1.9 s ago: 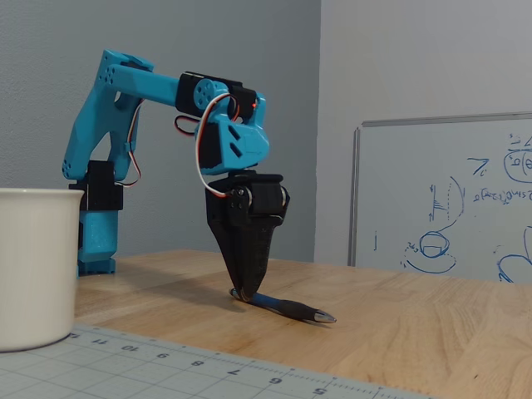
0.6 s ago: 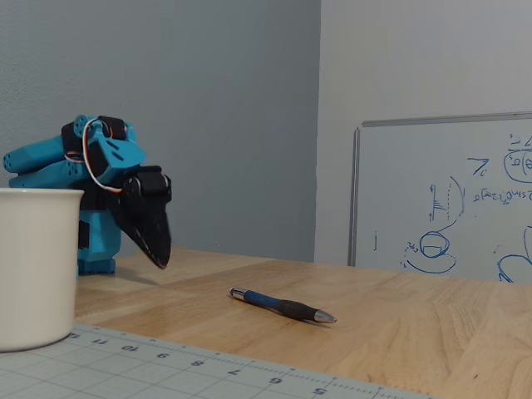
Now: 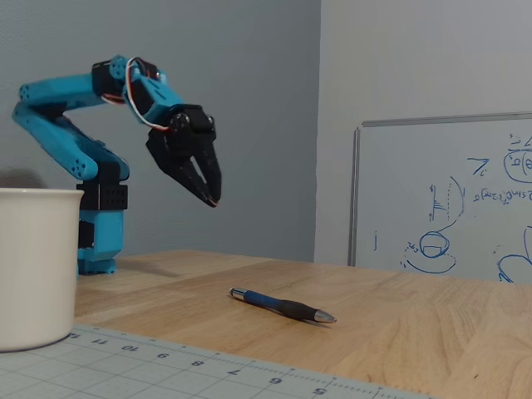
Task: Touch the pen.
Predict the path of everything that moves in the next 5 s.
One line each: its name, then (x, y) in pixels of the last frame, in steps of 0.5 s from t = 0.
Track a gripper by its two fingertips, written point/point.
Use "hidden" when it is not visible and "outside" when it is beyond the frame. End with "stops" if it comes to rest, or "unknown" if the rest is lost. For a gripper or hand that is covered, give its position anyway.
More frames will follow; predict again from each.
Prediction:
robot gripper: (213, 206)/(216, 204) (192, 277)/(195, 277) (190, 284)/(194, 284) (211, 257)/(214, 257) (262, 235)/(265, 233) (286, 269)/(291, 267) (296, 287)/(301, 285) (278, 284)/(282, 282) (238, 287)/(242, 286) (223, 284)/(226, 284) (244, 272)/(246, 272)

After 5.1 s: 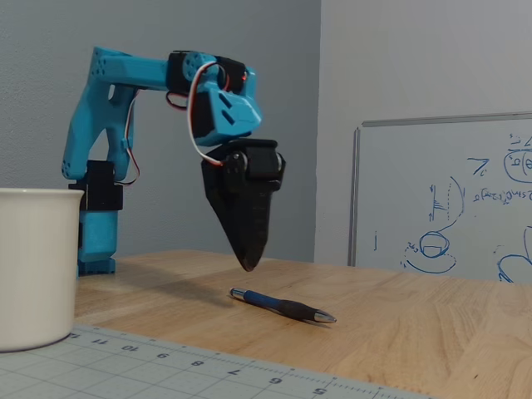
blue and black pen: (283, 307) (283, 307) (283, 307) (283, 307) (283, 307) (283, 307) (283, 307) (280, 307) (268, 308) (259, 309) (255, 310)
robot gripper: (248, 270)/(250, 270) (266, 255)/(269, 254) (281, 254)/(284, 253) (266, 278)/(269, 277) (281, 283)/(284, 282) (278, 287)/(281, 286) (276, 288)/(279, 287) (273, 295)/(277, 294) (269, 304)/(273, 303) (270, 293)/(274, 293) (268, 281)/(271, 281)

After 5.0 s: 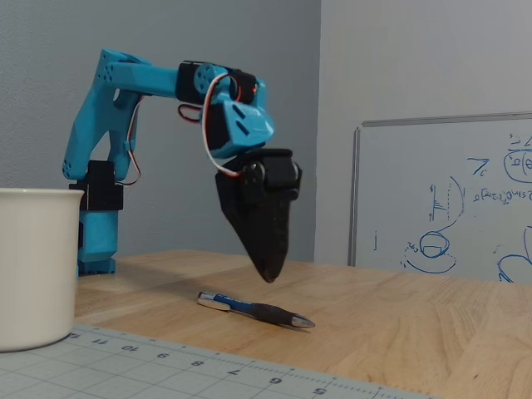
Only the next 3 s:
robot gripper: (268, 281)/(271, 281) (274, 296)/(278, 296) (272, 303)/(275, 303) (268, 307)/(271, 307) stops

